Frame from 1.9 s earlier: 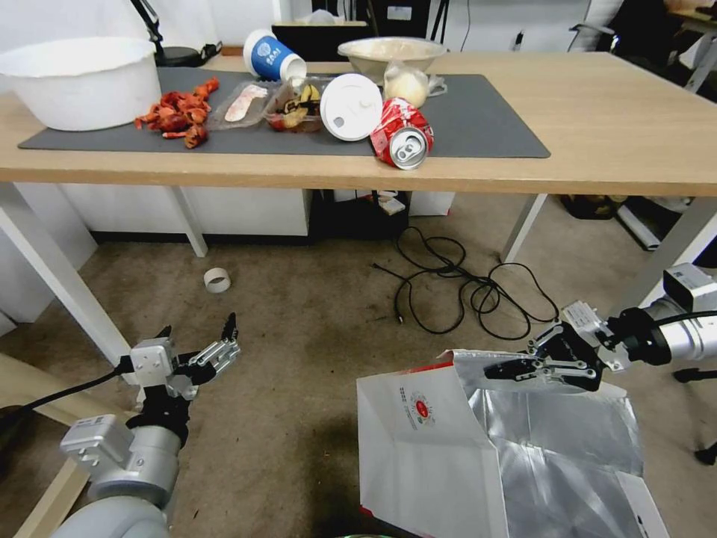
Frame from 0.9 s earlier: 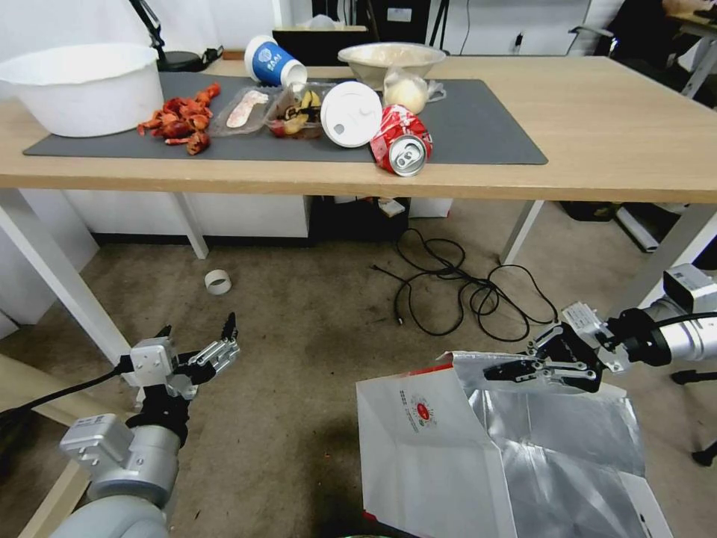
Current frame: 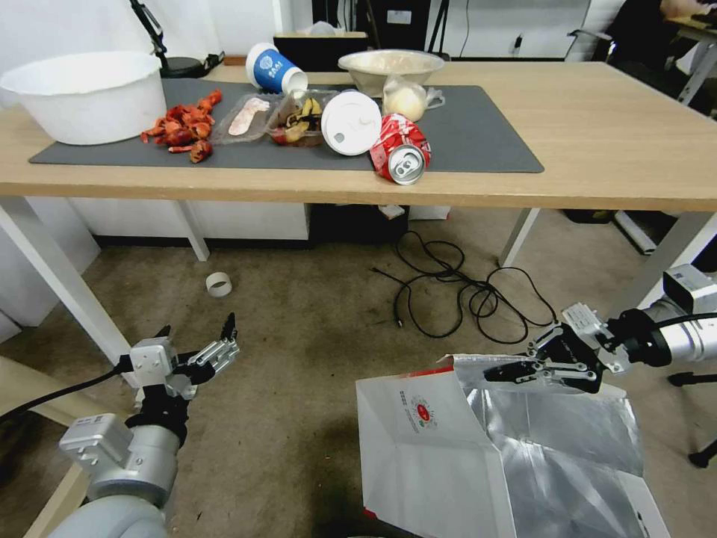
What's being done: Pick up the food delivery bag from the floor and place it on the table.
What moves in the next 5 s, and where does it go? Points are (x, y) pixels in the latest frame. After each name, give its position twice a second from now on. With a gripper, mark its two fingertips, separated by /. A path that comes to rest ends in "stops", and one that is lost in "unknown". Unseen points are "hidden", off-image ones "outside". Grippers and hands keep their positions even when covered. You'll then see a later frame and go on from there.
crushed red soda can: (400, 148) (399, 154) (399, 159) (398, 164) (398, 169) (397, 174) (396, 179) (395, 185) (395, 190) (394, 195) (394, 201)

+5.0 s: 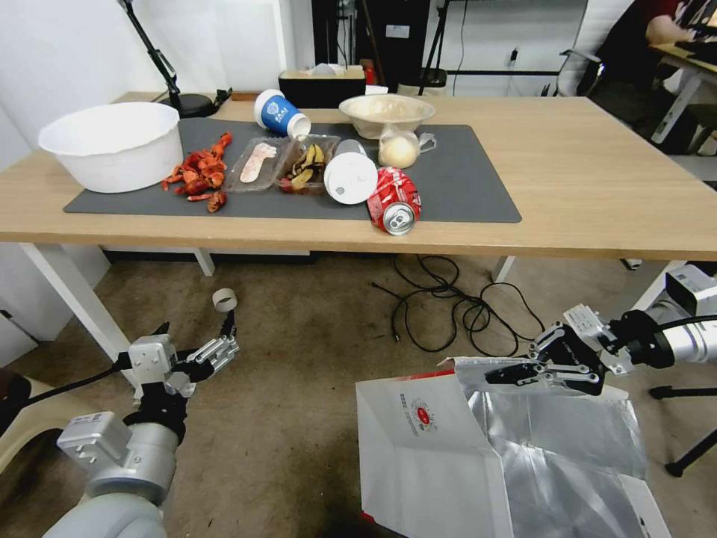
crushed red soda can: (394, 201) (393, 206) (392, 212) (392, 217) (391, 222) (390, 228) (390, 233) (390, 238) (389, 243) (389, 249) (388, 253)

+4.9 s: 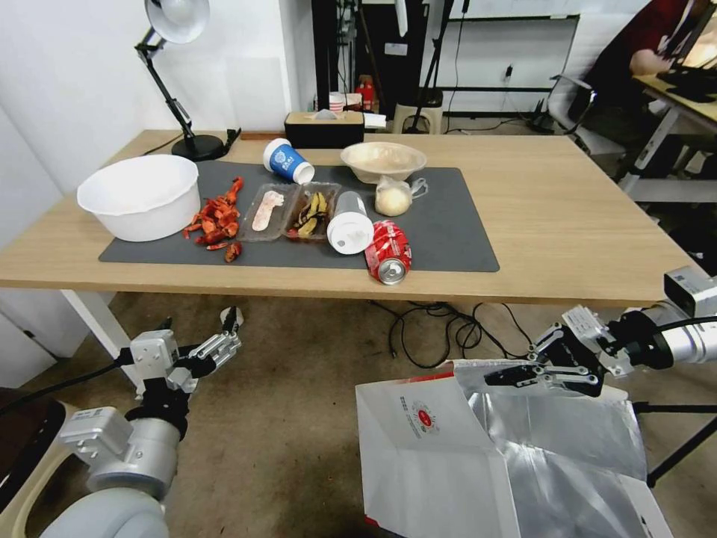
white and red food delivery bag: (500, 467) (500, 468) (500, 469) (499, 468) (499, 468) (499, 470) (497, 454) (482, 371) (477, 256) (527, 176) (511, 150)
crushed red soda can: (388, 252) (388, 257) (387, 261) (387, 266) (386, 271) (385, 276) (384, 280) hidden (384, 280) stops
robot's right gripper: (491, 382)/(491, 382) (491, 383)/(491, 383) (490, 383)/(491, 383) (490, 383)/(490, 383) (490, 382)/(491, 382) (490, 382)/(491, 383) (490, 382)/(490, 382) (482, 350)/(482, 351) (519, 157)/(519, 157) (593, 89)/(593, 89) (580, 81)/(579, 81)

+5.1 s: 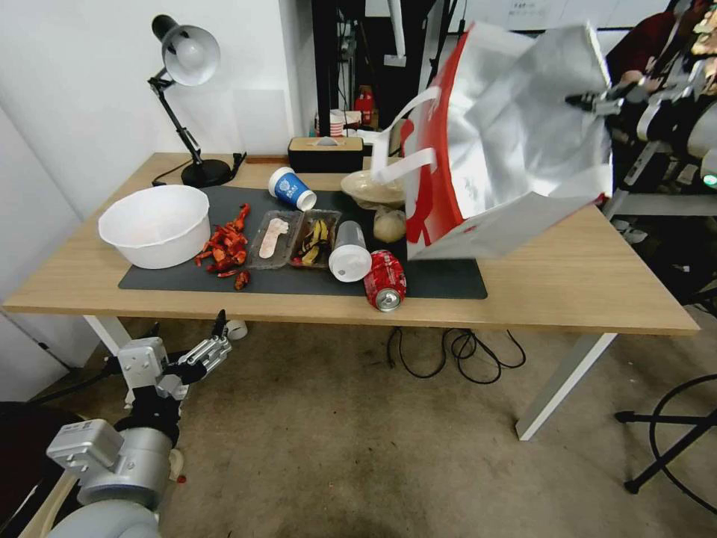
white and red food delivery bag: (504, 146) (482, 196) (491, 194) (500, 197) (508, 200) (516, 203) (509, 204) stops
robot's left gripper: (159, 325)/(222, 312) (158, 327)/(221, 314) (155, 325)/(219, 312) (156, 327)/(220, 314) (152, 327)/(217, 313) (151, 325)/(217, 312) (144, 323)/(210, 310) (137, 321)/(204, 308) (127, 319)/(196, 305) (137, 326)/(204, 312) (142, 329)/(209, 317)
robot's right gripper: (575, 105)/(574, 105) (549, 154)/(549, 154) (564, 158)/(564, 158) (583, 162)/(583, 162) (574, 165)/(573, 164) (594, 161)/(583, 151) (602, 163)/(572, 138) (627, 122)/(582, 103) (562, 128)/(507, 158) (632, 235)/(563, 247) (607, 310)/(548, 308)

